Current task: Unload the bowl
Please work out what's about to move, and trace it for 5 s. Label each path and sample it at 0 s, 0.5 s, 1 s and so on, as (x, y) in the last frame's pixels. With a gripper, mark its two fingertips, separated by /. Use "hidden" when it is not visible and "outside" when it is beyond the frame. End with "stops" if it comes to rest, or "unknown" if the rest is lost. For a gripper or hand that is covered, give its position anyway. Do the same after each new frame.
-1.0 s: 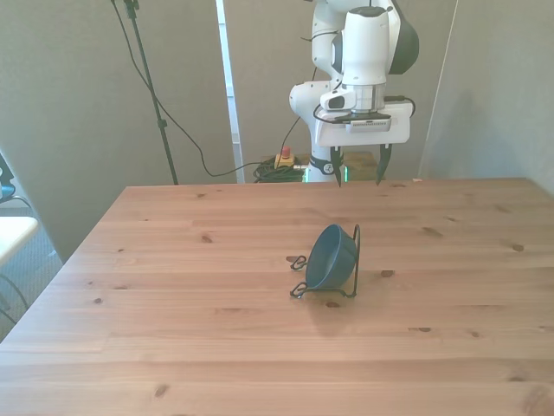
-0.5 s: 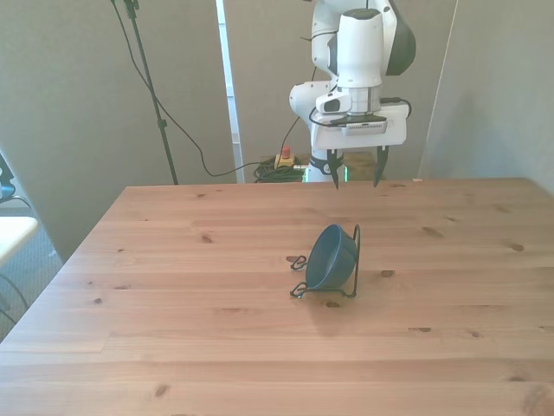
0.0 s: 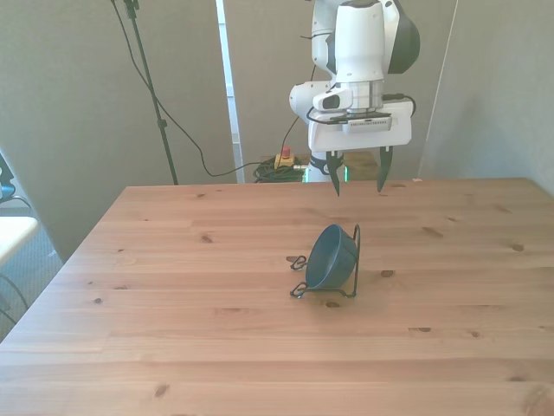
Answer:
blue bowl: (332, 258) (332, 258) (332, 258) (332, 258) (332, 258) (332, 258) (332, 258) (332, 259) (326, 249) (316, 233) (324, 210)
gripper: (340, 192)/(378, 189) (316, 193)/(357, 187) (303, 215)/(344, 205) (319, 233)/(358, 216) (318, 241)/(357, 223) (329, 248)/(366, 229) (334, 247)/(365, 231) (342, 241)/(355, 233) (332, 226)/(333, 226) (318, 211)/(318, 211) (341, 184)/(341, 184)

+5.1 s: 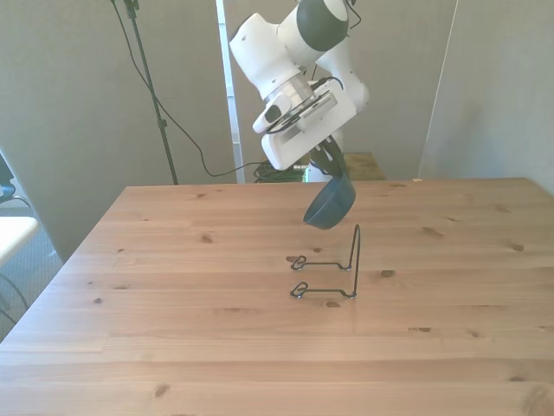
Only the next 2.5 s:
blue bowl: (331, 204) (335, 200) (334, 208) (336, 216) (342, 215) (347, 213)
gripper: (347, 179)/(347, 179) (354, 183)/(354, 183) (354, 202)/(354, 202) (355, 209)/(359, 208) (349, 210)/(364, 207) (342, 211)/(369, 206)

